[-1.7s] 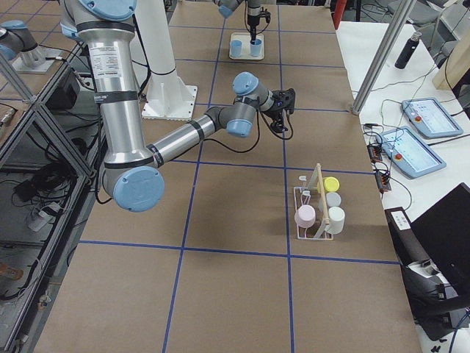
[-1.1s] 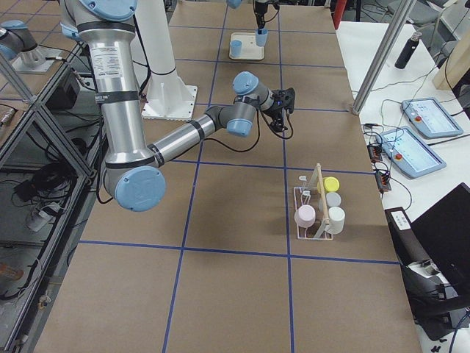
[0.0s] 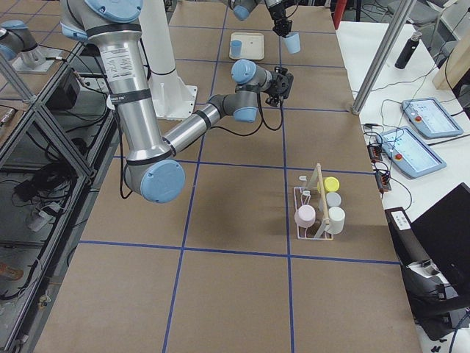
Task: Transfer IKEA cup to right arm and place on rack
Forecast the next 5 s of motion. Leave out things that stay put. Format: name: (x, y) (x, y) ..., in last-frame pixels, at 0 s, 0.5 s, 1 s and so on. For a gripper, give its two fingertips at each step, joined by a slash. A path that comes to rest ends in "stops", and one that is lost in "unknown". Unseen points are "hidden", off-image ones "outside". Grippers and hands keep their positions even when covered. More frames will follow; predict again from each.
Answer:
light blue cup: (292, 43) (291, 46) (290, 50) (289, 54) (284, 59) (280, 63) (278, 64) (277, 65) stops
robot's left gripper: (288, 43)/(288, 43) (285, 53)/(286, 53) (281, 55)/(281, 54) (284, 60)/(284, 60) (279, 64)/(280, 63) (274, 67)/(274, 67) (272, 67)/(272, 67) (270, 69)/(270, 68) (267, 70)/(267, 70) stops
robot's right gripper: (288, 80)/(282, 101) (286, 74)/(279, 95) (281, 63)/(274, 83) (279, 62)/(273, 81) (280, 60)/(274, 79) stops

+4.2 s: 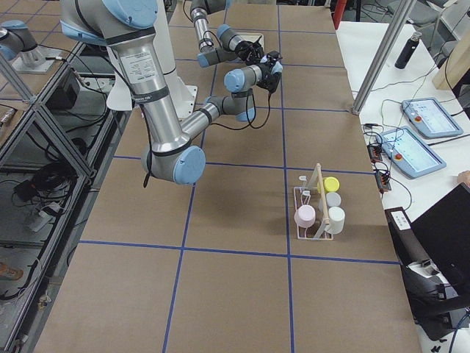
light blue cup: (275, 67) (274, 67) (277, 71) (286, 82) (295, 93) (306, 115) (318, 145) (316, 164) (314, 176) (312, 181) (311, 186)
robot's left gripper: (267, 70)/(267, 70) (266, 70)/(267, 70) (266, 71)/(267, 71) (262, 76)/(270, 61) (264, 76)/(272, 59) (269, 76)/(275, 63) (275, 66)/(281, 60) (278, 49)/(284, 48) stops
robot's right gripper: (281, 58)/(274, 76) (281, 59)/(275, 77) (281, 60)/(276, 75) (284, 61)/(280, 74) (299, 73)/(295, 87) (315, 108)/(313, 123) (328, 141)/(327, 156) (329, 159)/(328, 174) (325, 171)/(324, 185) (326, 176)/(325, 190) (324, 181)/(323, 194)

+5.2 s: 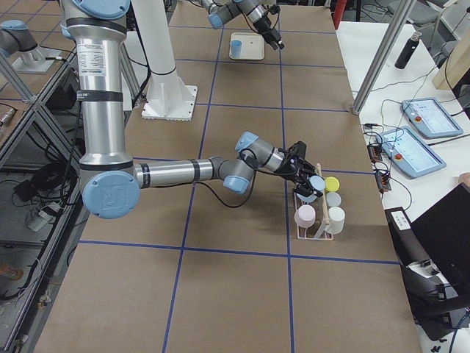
light blue cup: (311, 188) (308, 194) (306, 197) stops
robot's left gripper: (277, 49)/(283, 48) (277, 49)/(283, 48) (277, 49)/(283, 48) (276, 44)/(281, 45) (271, 33)/(274, 38) (257, 27)/(258, 33) (246, 29)/(247, 35) (239, 36)/(240, 43) (238, 37)/(239, 44) (237, 40)/(237, 45) (237, 43)/(237, 43)
robot's right gripper: (323, 182)/(322, 195) (322, 186)/(320, 199) (320, 184)/(319, 201) (320, 166)/(320, 184) (311, 140)/(310, 160) (296, 109)/(294, 130) (290, 94)/(287, 115) (287, 91)/(284, 112) stops

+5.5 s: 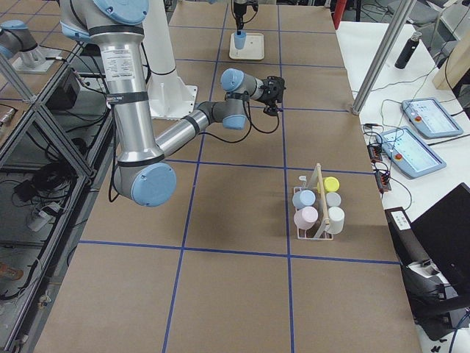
light blue cup: (239, 40) (259, 44) (279, 49) (284, 48) (284, 44) (284, 43) (281, 49) (278, 55) (276, 57) (275, 58) (280, 63)
robot's left gripper: (239, 34)/(239, 34) (256, 32)/(256, 32) (276, 43)/(276, 43) (283, 53)/(283, 53) (282, 45)/(283, 45) (276, 48)/(276, 47) (271, 55)/(272, 54) (269, 57)/(269, 57) (266, 59)/(266, 58) (264, 60)/(265, 59) (262, 63)/(267, 56)
robot's right gripper: (284, 90)/(282, 110) (281, 87)/(278, 108) (279, 85)/(276, 106) (281, 69)/(276, 90) (278, 54)/(272, 74) (277, 48)/(270, 68) (277, 46)/(270, 66) (278, 47)/(271, 67) (278, 49)/(271, 68) (279, 48)/(271, 67) (279, 51)/(274, 65)

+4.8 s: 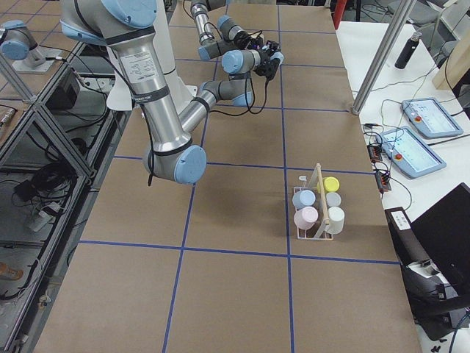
light blue cup: (275, 58) (287, 68) (299, 79) (312, 89) (320, 117) (323, 143) (312, 161) (307, 170) (304, 173) (303, 178) (302, 182)
robot's left gripper: (264, 60)/(265, 59) (259, 65)/(268, 51) (257, 66)/(268, 49) (262, 70)/(269, 54) (274, 66)/(280, 57) (284, 55)/(290, 53) (286, 48)/(292, 47) stops
robot's right gripper: (279, 50)/(273, 64) (280, 50)/(275, 65) (297, 55)/(292, 70) (317, 80)/(314, 97) (328, 108)/(326, 124) (330, 139)/(327, 152) (318, 158)/(315, 169) (312, 164)/(310, 174) (311, 168)/(308, 178) (306, 164)/(303, 177) (305, 155)/(305, 169)

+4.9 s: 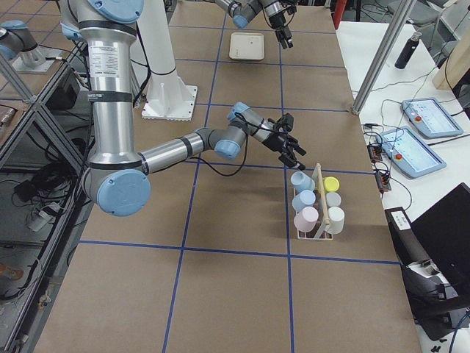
robot's left gripper: (286, 48)/(291, 47) (294, 31)/(297, 35) (291, 12)/(289, 21) (277, 6)/(273, 15) (271, 5)/(268, 12) (270, 2)/(267, 10) outside/(264, 3) outside outside stops
robot's right gripper: (305, 155)/(304, 169) (302, 163)/(305, 180) (286, 168)/(290, 187) (280, 170)/(283, 190) (277, 184)/(278, 206) (273, 202)/(274, 226) (260, 216)/(260, 243) (255, 219)/(254, 246) (256, 218)/(255, 245) stops

